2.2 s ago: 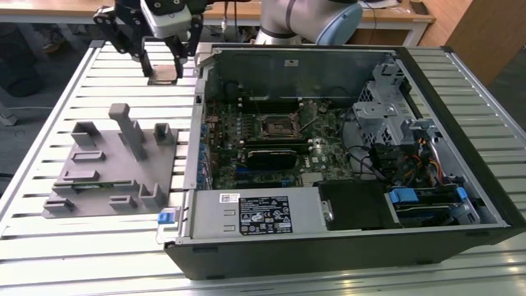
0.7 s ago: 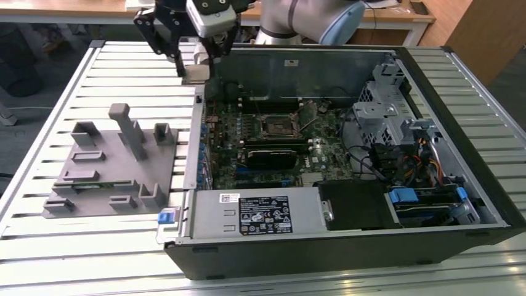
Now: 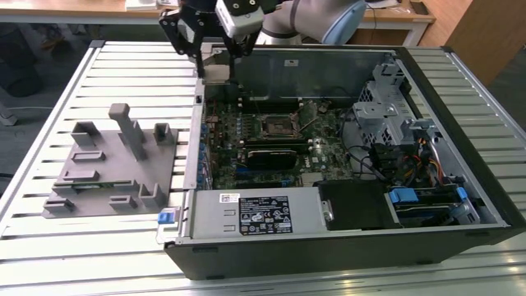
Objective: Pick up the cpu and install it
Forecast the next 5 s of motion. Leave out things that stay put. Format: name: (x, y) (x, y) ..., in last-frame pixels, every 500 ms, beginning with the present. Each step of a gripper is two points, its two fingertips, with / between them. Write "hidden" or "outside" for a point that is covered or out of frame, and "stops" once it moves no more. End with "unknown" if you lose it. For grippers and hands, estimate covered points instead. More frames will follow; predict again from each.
square silver CPU: (215, 74) (228, 73) (240, 73) (252, 72) (263, 71) (275, 70) (282, 70) stops
gripper: (231, 78)/(205, 77) (243, 77)/(218, 77) (253, 75)/(228, 75) (265, 75)/(241, 74) (277, 75)/(252, 74) (287, 74)/(262, 73) (294, 73)/(271, 73) stops

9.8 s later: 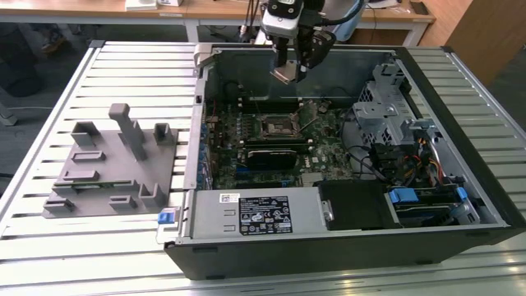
gripper: (298, 83)/(281, 70) (297, 84)/(283, 71) (297, 85)/(284, 71) (296, 86)/(285, 72) (296, 87)/(286, 73) (295, 89)/(287, 74) (294, 90)/(288, 75) (293, 91)/(288, 75) (291, 89)/(287, 75) (291, 92)/(286, 77) (290, 94)/(286, 80)

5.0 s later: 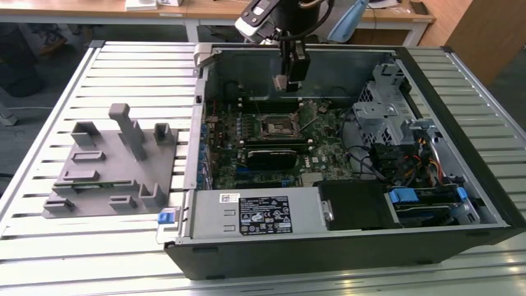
square silver CPU: (285, 82) (285, 85) (284, 87) (284, 90) (283, 94) (283, 97) (282, 100) (282, 103) (281, 104) (281, 107) (280, 110)
gripper: (290, 94)/(286, 80) (289, 96)/(285, 82) (288, 99)/(285, 85) (288, 102)/(284, 88) (287, 106)/(284, 91) (287, 109)/(283, 94) (286, 112)/(282, 98) (286, 115)/(282, 101) (285, 116)/(282, 102) (285, 119)/(281, 104) (283, 121)/(280, 107)

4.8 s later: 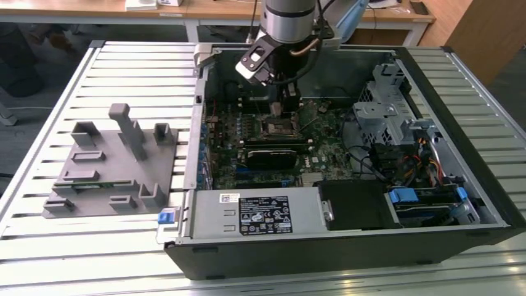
square silver CPU: (280, 109) (280, 112) (280, 114) (280, 116) (279, 119) (279, 120) stops
gripper: (284, 120)/(281, 106) (283, 123)/(280, 109) (282, 126)/(279, 111) (282, 128)/(279, 114) (282, 129)/(279, 115) (281, 130)/(279, 116) (281, 132)/(278, 118) stops

